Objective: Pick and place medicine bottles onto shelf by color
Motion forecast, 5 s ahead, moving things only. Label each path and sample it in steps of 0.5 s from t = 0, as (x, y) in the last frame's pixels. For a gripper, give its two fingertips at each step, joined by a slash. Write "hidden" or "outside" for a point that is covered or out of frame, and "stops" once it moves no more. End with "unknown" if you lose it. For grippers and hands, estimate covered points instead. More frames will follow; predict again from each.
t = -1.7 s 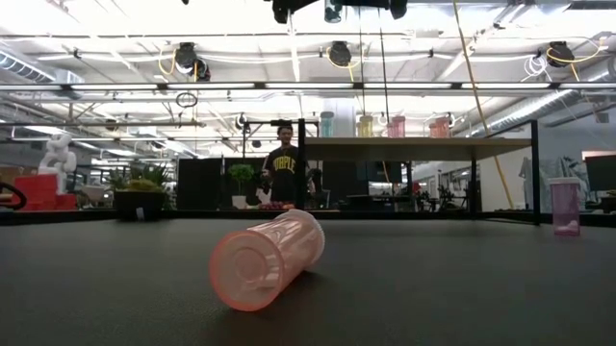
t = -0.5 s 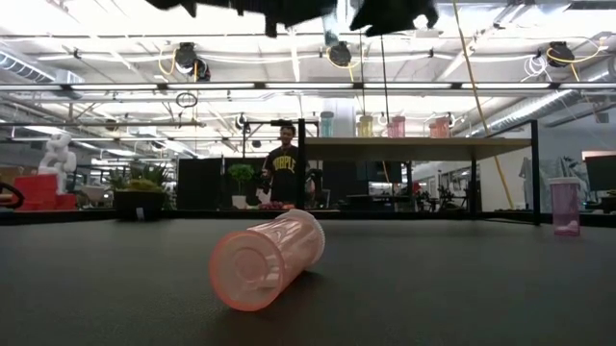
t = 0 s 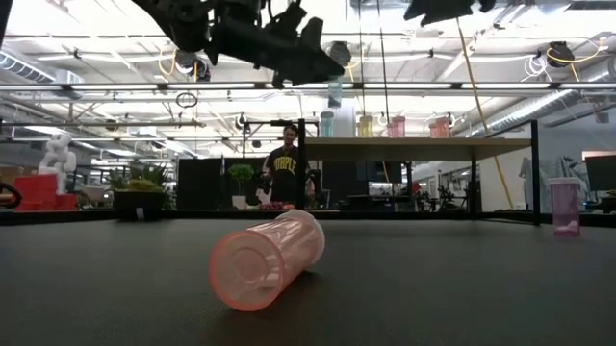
blue medicine bottle: (335, 90) (332, 102) (330, 113) (328, 120) stops
robot's left gripper: (338, 76)/(344, 71) (324, 93)/(330, 89) (333, 104)/(339, 100) (330, 106)/(336, 102) (329, 109)/(338, 104) (301, 82)/(311, 74) (206, 61)/(208, 34) outside outside outside outside
robot's right gripper: (403, 21)/(418, 27) (411, 37)/(426, 43) (414, 38)/(428, 44) (414, 37)/(428, 44) (413, 36)/(427, 43) (405, 35)/(415, 45) (353, 52)/(364, 78) (336, 53)/(358, 80) (437, 44)/(453, 72) (454, 74)/(468, 110) (452, 68)/(466, 105)

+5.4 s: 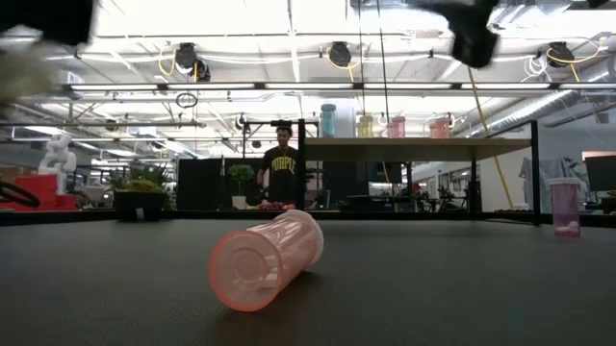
yellow medicine bottle: (17, 73) (273, 0) (305, 0) (307, 0) (311, 3) (347, 31) (370, 71) (369, 107) (369, 122) stops
robot's left gripper: outside outside outside outside outside (305, 33)/(310, 8) (279, 61)/(286, 45) (269, 74)/(275, 63) (269, 75)/(274, 64) (267, 76)/(275, 67) (279, 44)/(296, 6)
robot's right gripper: outside/(412, 9) outside outside outside outside outside/(340, 5) (366, 79)/(372, 82) (357, 104)/(364, 107) (360, 113)/(366, 116) (361, 114)/(370, 119) (373, 56)/(384, 70)

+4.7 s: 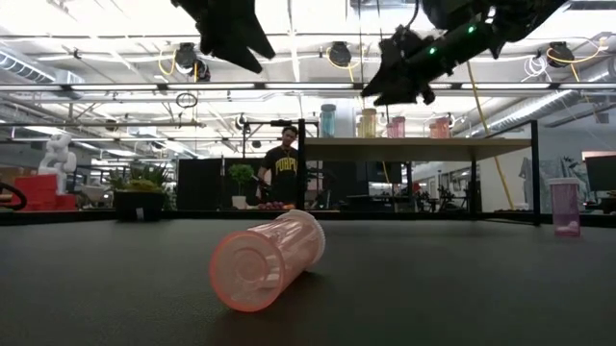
purple-pink medicine bottle: (565, 207) (565, 207) (565, 207) (565, 207) (565, 207) (565, 207) (565, 207) (565, 207) (564, 207) (551, 199) (485, 161)
robot's left gripper: (263, 71)/(273, 57) (299, 57)/(322, 10) (234, 100)/(315, 1) (182, 145)/(293, 68) (200, 243)/(335, 170) (239, 225)/(327, 172) (346, 25)/outside outside outside (341, 31)/(355, 3) (287, 15)/outside
robot's right gripper: (362, 98)/(374, 106) (375, 33)/(382, 54) outside/(390, 14) outside/(405, 4) outside/(418, 19) (466, 68)/(474, 90) (552, 140)/(539, 147) (569, 188)/(551, 190) (558, 185)/(549, 187) (556, 178)/(551, 182) (464, 91)/(464, 98)

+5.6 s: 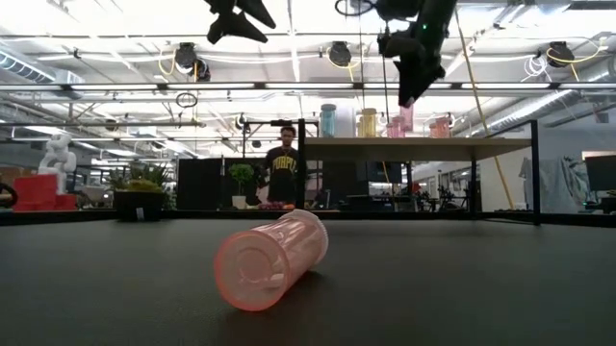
robot's left gripper: (268, 42)/(276, 29) (262, 50)/(270, 40) (259, 53)/(267, 44) (258, 54)/(264, 46) (254, 58)/(261, 50) (252, 59)/(260, 51) (278, 32)/(285, 18) (271, 22)/outside (222, 149)/(286, 93) (195, 261)/(277, 214) (189, 294)/(255, 266)
robot's right gripper: (400, 105)/(405, 107) (394, 109)/(398, 111) (400, 111)/(404, 113) (401, 113)/(406, 115) (401, 118)/(407, 120) (394, 105)/(405, 111) (410, 34)/(420, 51) outside/(387, 1) (426, 26)/(433, 65) (455, 3)/(458, 50) outside/(467, 27)

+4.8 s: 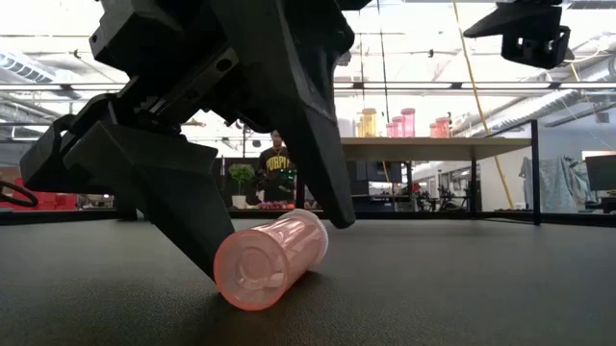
orange medicine bottle: (270, 259) (262, 256) (328, 247) hidden hidden hidden hidden hidden hidden hidden hidden
robot's left gripper: (218, 272)/(310, 216) (196, 314)/(226, 304) (281, 272)/(305, 261) (365, 74)/(378, 55) outside outside outside outside outside outside outside
robot's right gripper: outside/(467, 34) outside/(465, 21) outside/(447, 13) outside outside outside outside outside outside outside outside

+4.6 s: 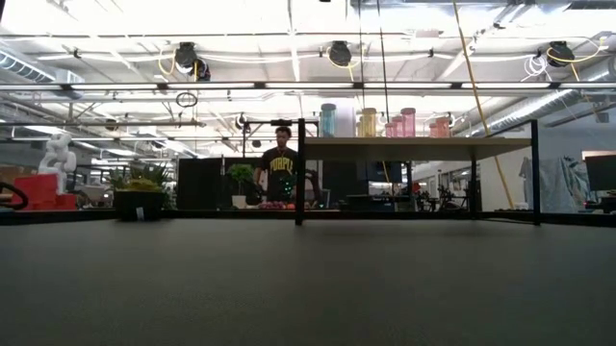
orange medicine bottle: hidden hidden (439, 54) (450, 98) (452, 120) stops
robot's left gripper: outside outside outside (312, 1)/outside (300, 23)/(310, 4) (294, 28)/(304, 11) (284, 24)/(295, 5) outside outside outside (173, 32)/(173, 32)
robot's right gripper: outside outside (422, 12)/(426, 19) (442, 91)/(449, 92) (442, 111)/(449, 113) (440, 111)/(448, 114) (441, 111)/(450, 115) (436, 65)/(449, 76) outside outside (476, 14)/(476, 14)

